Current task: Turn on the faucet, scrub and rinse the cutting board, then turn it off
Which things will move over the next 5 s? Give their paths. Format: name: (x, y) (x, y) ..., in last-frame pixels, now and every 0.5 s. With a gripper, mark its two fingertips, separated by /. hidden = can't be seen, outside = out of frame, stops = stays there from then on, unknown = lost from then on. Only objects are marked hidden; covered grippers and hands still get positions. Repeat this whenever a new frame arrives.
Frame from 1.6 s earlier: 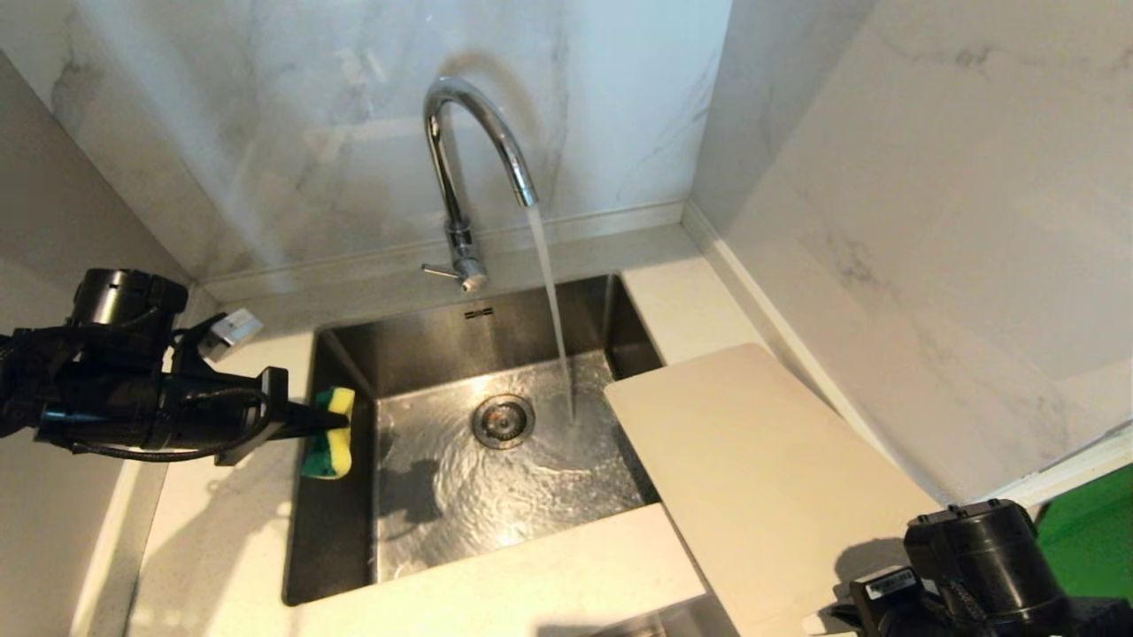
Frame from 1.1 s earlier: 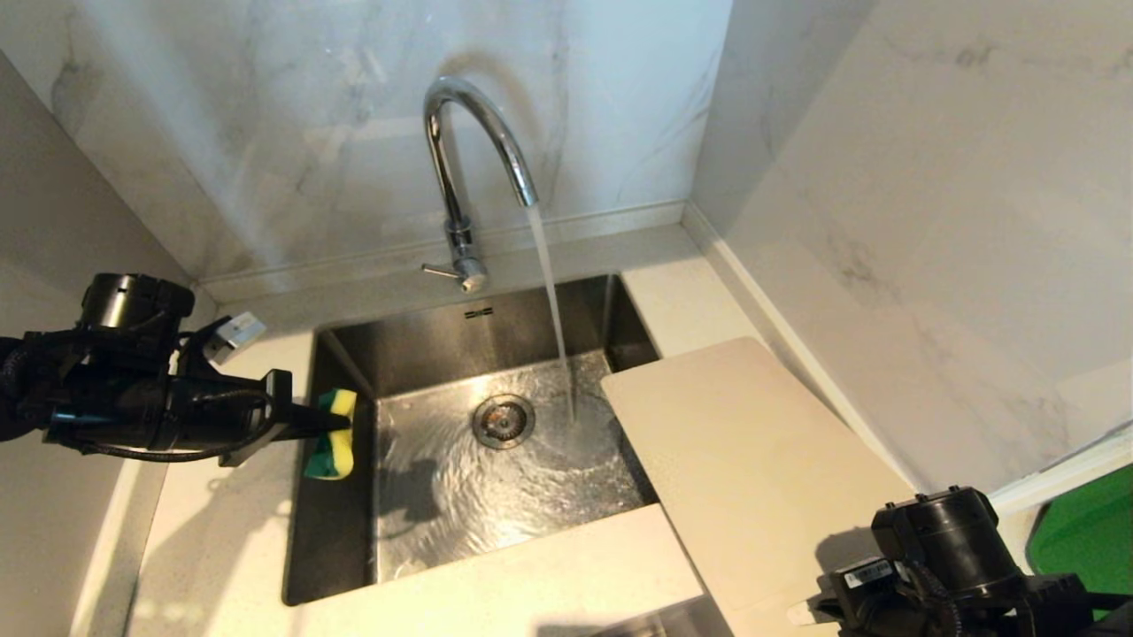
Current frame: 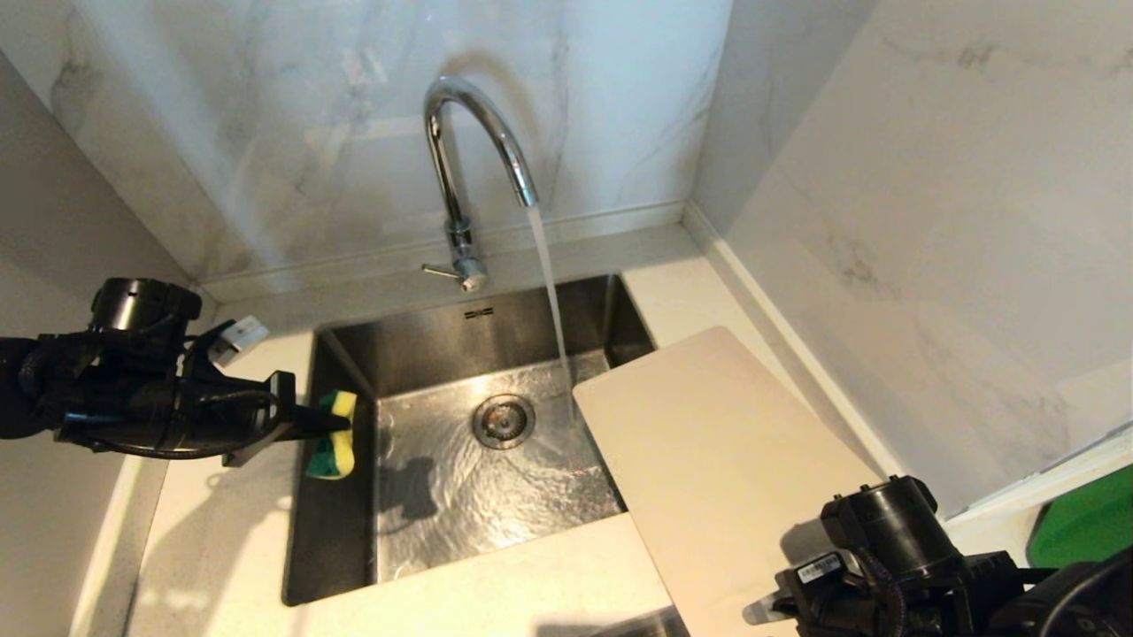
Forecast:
beige cutting board: (740, 487) (737, 488) (734, 489) (730, 490) (725, 491) (720, 493) (715, 491) stops
robot's right gripper: outside/(787, 621) outside/(796, 635) outside/(783, 623) outside outside outside outside/(761, 625) outside/(754, 584) (767, 626)/(758, 570) (761, 469)/(761, 467) (796, 361)/(798, 360)

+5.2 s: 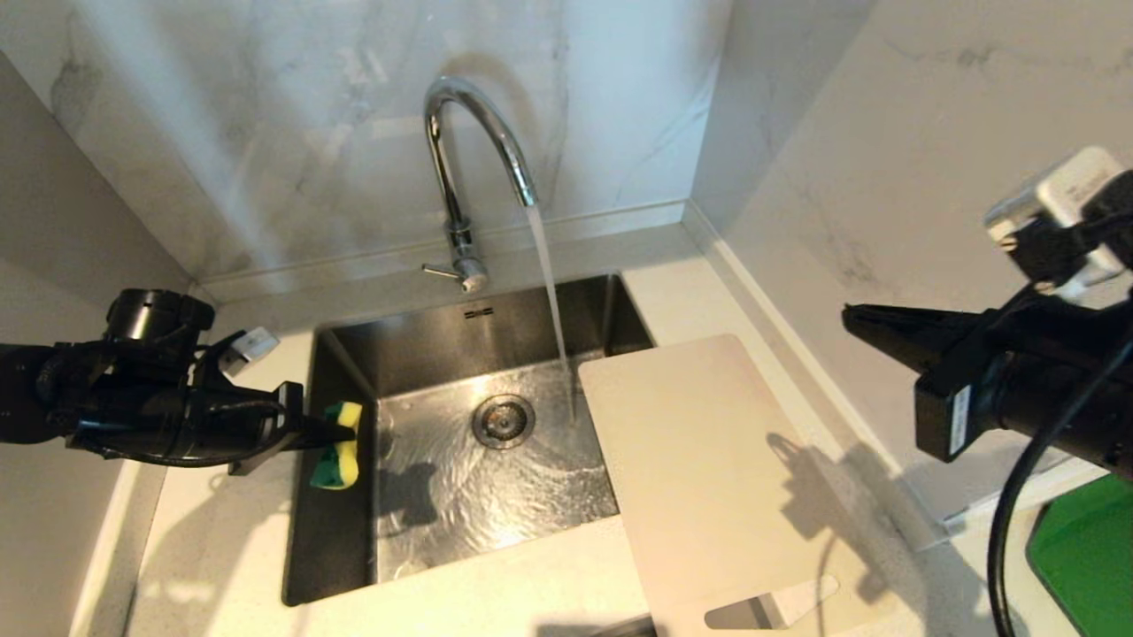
yellow and green sponge: (336, 444) (344, 455) (347, 459) (348, 462) (349, 464) (351, 464) (356, 465) stops
robot's left gripper: (344, 442)/(345, 441) (350, 452)/(351, 451) (353, 455)/(355, 455) (354, 458)/(355, 458) (355, 461)/(357, 460) (358, 459)/(360, 458) (362, 463)/(363, 462) stops
robot's right gripper: (848, 328)/(850, 327) (1062, 403)/(1065, 403) outside outside outside outside outside outside outside outside outside

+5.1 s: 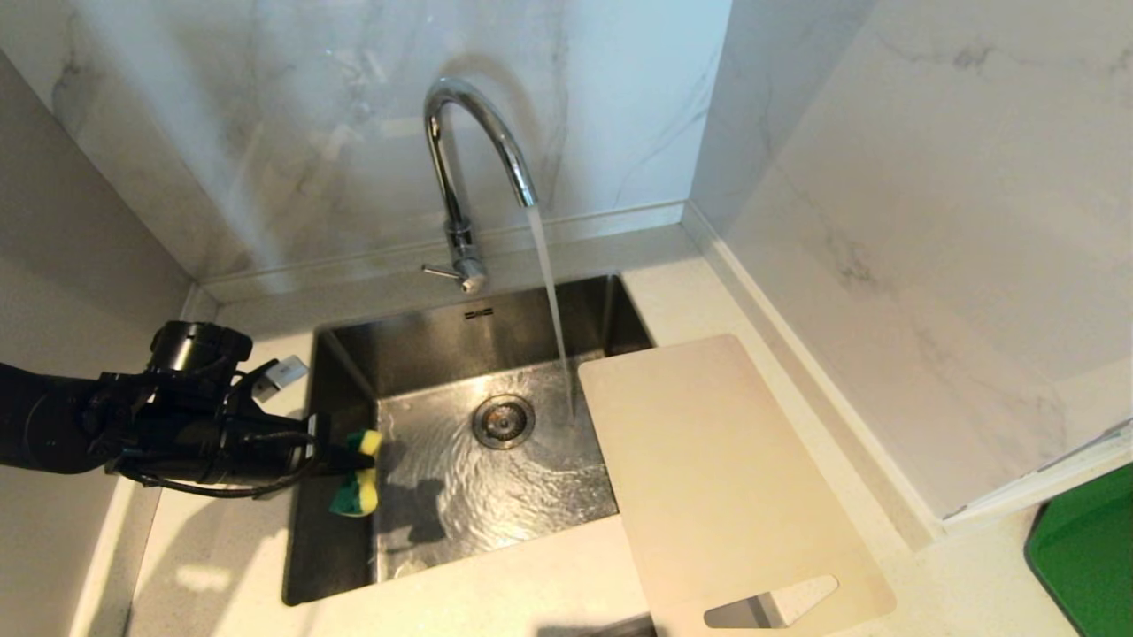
yellow and green sponge: (358, 472) (349, 461) (298, 478) (255, 505) (228, 541) (222, 563) (226, 572) stops
robot's left gripper: (364, 469)/(365, 468) (357, 455)/(359, 454) (308, 470)/(310, 470) (268, 502)/(270, 502) (231, 545)/(233, 544) (230, 568)/(233, 568) (222, 574)/(245, 571) (197, 548)/(259, 542) (214, 427)/(266, 423) (330, 372)/(332, 372) (430, 323)/(431, 323)

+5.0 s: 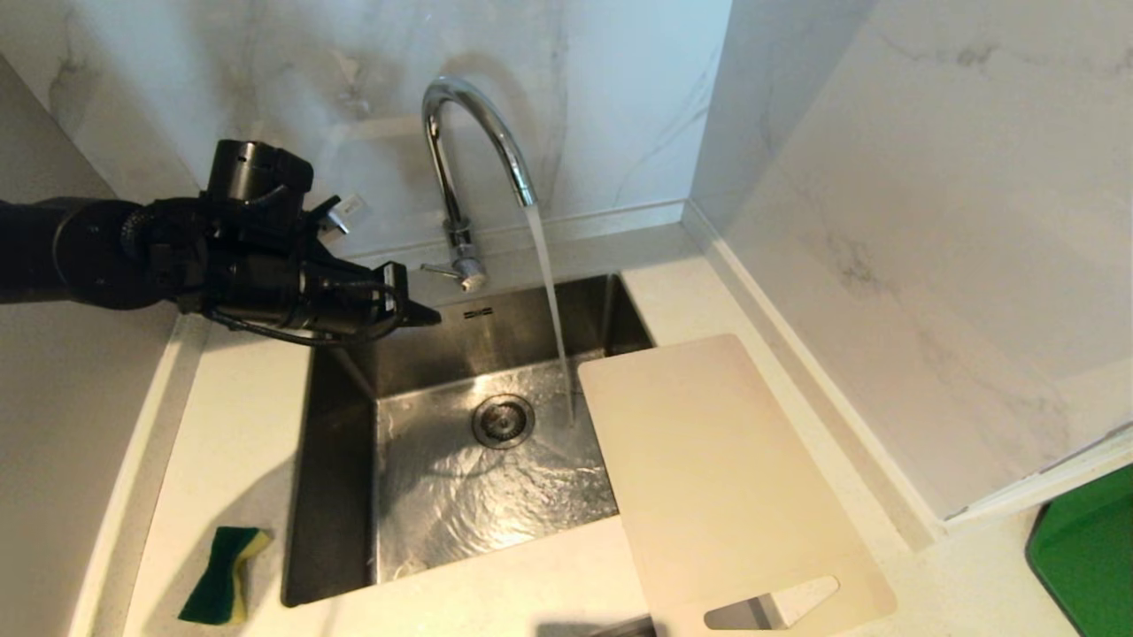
robot's left gripper: (430, 323)/(431, 323) (443, 297)/(444, 297) (456, 291)/(456, 291) (457, 272)/(457, 272) (452, 257)/(453, 257) (434, 255)/(435, 255) (426, 246)/(426, 246) (415, 243)/(416, 242) (251, 240)/(252, 240) (99, 216)/(101, 216) outside

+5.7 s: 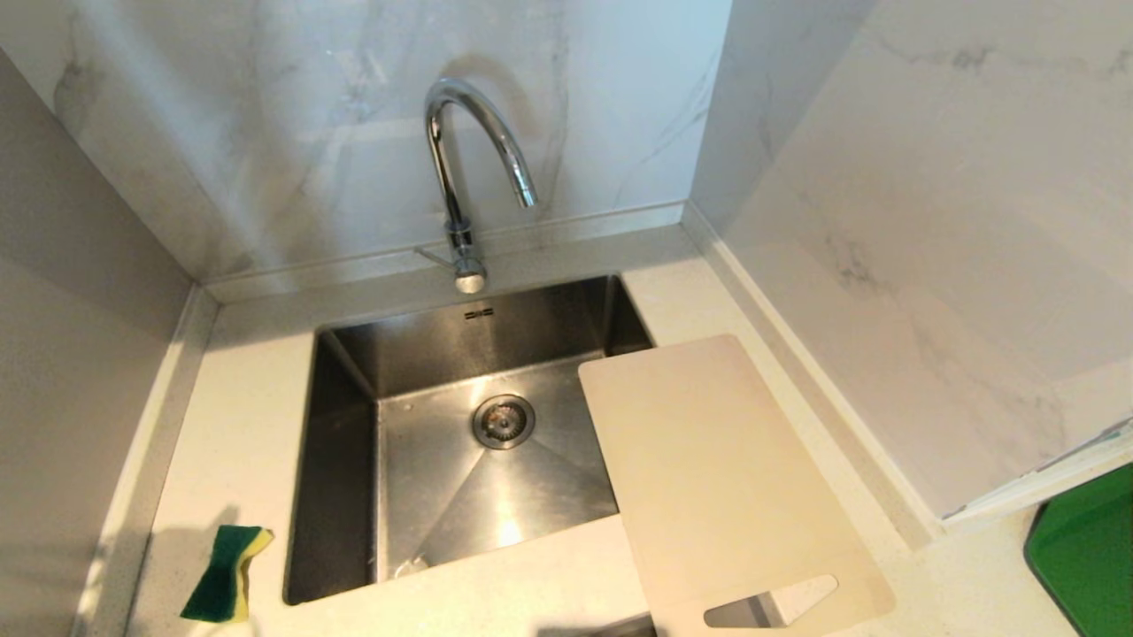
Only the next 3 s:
robot's left gripper: outside (30, 605)/(31, 606) outside outside outside stops

